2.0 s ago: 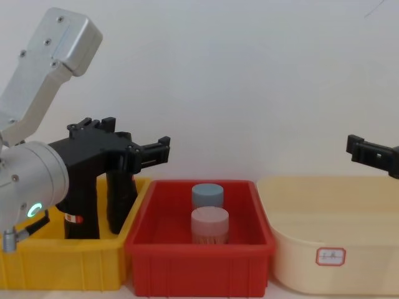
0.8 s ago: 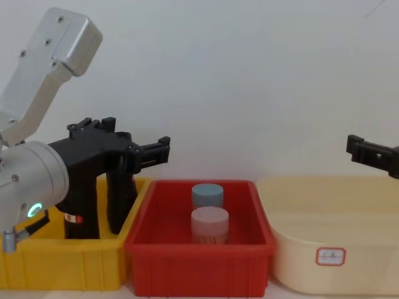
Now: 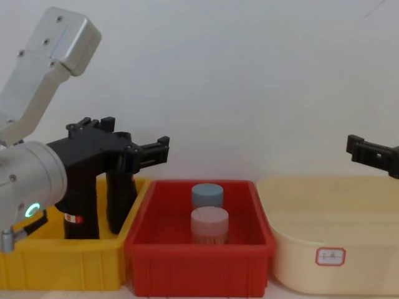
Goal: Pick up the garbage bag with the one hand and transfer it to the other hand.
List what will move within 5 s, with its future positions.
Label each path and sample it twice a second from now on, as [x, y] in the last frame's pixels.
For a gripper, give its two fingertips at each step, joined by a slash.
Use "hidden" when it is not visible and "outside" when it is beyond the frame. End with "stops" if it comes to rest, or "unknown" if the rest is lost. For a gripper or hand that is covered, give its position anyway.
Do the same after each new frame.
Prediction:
black garbage bag roll: [79, 204] [79, 204] [79, 204] [79, 204] [79, 204] [79, 204] [79, 204] [79, 204] [79, 204] [82, 204] [82, 175]
robot's left gripper: [113, 122]/[164, 143] [90, 119]/[141, 141] [55, 131]/[105, 153] [24, 163]/[73, 182] [21, 169]/[69, 186] [30, 167]/[76, 184] [45, 168]/[90, 185] [62, 169]/[105, 185] [73, 168]/[109, 183] [82, 171]/[104, 180] [85, 161]/[107, 170]
robot's right gripper: [348, 140]/outside [348, 140]/outside [348, 140]/outside [348, 140]/outside [348, 140]/outside [348, 140]/outside [348, 140]/outside [348, 140]/outside [348, 140]/outside [348, 140]/outside [340, 139]/[394, 129]

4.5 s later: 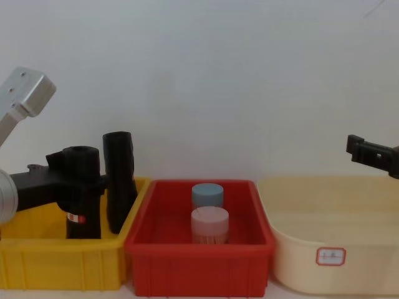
black garbage bag roll: [82, 204] [82, 175] [83, 147] [90, 123] [122, 117] [152, 111] [181, 105] [207, 99] [221, 95] [238, 90] [252, 89]
robot's left gripper: [82, 171]/[104, 180] [85, 161]/[107, 170] [82, 117]/[104, 125] [88, 85]/[108, 92] [124, 80]/[143, 86] [160, 73]/[179, 78] [189, 65]/[208, 69] [216, 59]/[235, 64] [229, 55]/[248, 58] [248, 48]/[268, 50] [262, 46]/[282, 48]
robot's right gripper: [348, 140]/outside [340, 139]/[394, 129] [328, 124]/[377, 108] [327, 110]/[369, 90] [311, 116]/[351, 94] [290, 129]/[329, 109] [265, 139]/[305, 121] [237, 137]/[278, 121] [228, 130]/[269, 116] [224, 129]/[265, 116] [211, 141]/[252, 127]

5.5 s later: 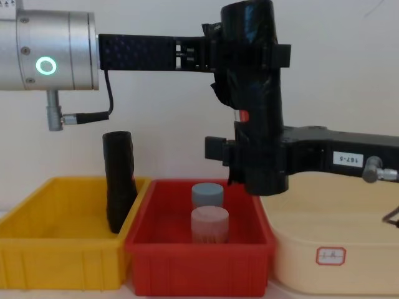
black garbage bag roll: [256, 97] [254, 103] [258, 102] [280, 93] [303, 85] [325, 76] [349, 84] [364, 101] [349, 145] [317, 202] [302, 225]
robot's left gripper: [267, 55]/[287, 56] [270, 60]/[290, 62] [268, 60]/[296, 63] [255, 58]/[292, 60] [226, 52]/[260, 46] [194, 57]/[225, 47] [166, 77]/[201, 73] [147, 102]/[187, 105] [140, 115]/[182, 122] [138, 118]/[180, 125] [137, 119]/[179, 127]
robot's right gripper: [205, 143]/[246, 129] [211, 139]/[236, 131] [216, 136]/[237, 129] [233, 123]/[255, 117] [260, 112]/[282, 107] [288, 109]/[310, 104] [316, 109]/[338, 106] [330, 116]/[352, 115] [328, 121]/[362, 121] [326, 123]/[367, 123] [320, 123]/[360, 122]

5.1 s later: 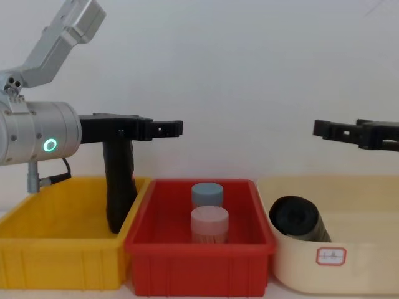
robot's right gripper: [314, 125]/[353, 122] [275, 145]/[309, 133] [243, 157]/[274, 139] [229, 181]/[257, 157] [216, 201]/[242, 172] [202, 208]/[227, 179] [193, 216]/[217, 186] [188, 224]/[212, 194] [189, 229]/[214, 200] [194, 228]/[212, 207] [194, 223]/[211, 204]

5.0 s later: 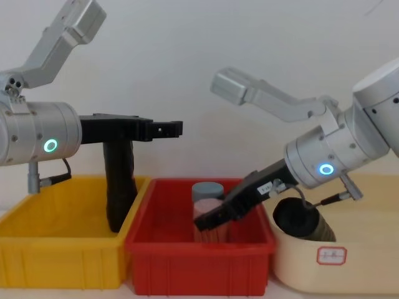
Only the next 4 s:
toothpick jar with pink lid: [211, 230] [209, 190] [255, 124] [311, 117] [339, 152] [350, 192] [360, 233] stops
robot's left gripper: [137, 120]/[179, 127] [137, 120]/[179, 127] [137, 120]/[179, 127] [137, 120]/[179, 127] [137, 120]/[179, 127] [137, 120]/[179, 127] [143, 123]/[184, 131] [164, 131]/[204, 137] [168, 125]/[208, 130]
robot's right gripper: [194, 223]/[211, 204] [195, 171]/[214, 156] [237, 99]/[260, 91] [304, 93]/[328, 85] [339, 140]/[362, 130] [346, 163]/[380, 147] [345, 149]/[381, 135] [320, 98]/[360, 92] [288, 72]/[330, 72]

